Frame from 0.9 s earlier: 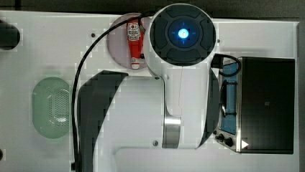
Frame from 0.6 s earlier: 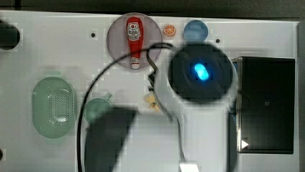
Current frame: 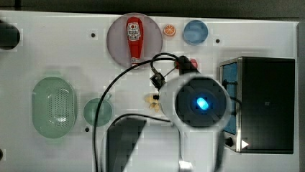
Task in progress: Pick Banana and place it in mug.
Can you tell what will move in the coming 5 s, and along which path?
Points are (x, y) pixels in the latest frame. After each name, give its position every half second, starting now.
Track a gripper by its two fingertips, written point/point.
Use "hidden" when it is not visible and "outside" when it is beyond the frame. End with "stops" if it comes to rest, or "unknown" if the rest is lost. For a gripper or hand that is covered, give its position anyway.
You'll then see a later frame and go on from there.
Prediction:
peeled yellow toy banana: (154, 102) hidden hidden hidden hidden hidden hidden hidden (97, 117) hidden hidden
gripper: (180, 110)/(161, 87) (171, 115)/(153, 104) (169, 106)/(150, 102) (170, 103)/(152, 100) (164, 102)/(156, 101) (166, 100)/(156, 99) (151, 99)/(139, 97) (116, 107)/(105, 103) (93, 117)/(83, 113) (104, 119)/(87, 111) (108, 119)/(89, 108)

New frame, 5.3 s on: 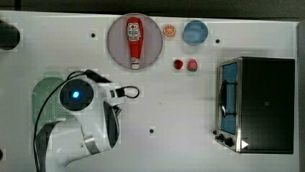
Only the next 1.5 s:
gripper: (113, 108)/(94, 96) (158, 101)/(140, 80) (209, 111)/(190, 81) (197, 120)/(176, 91)

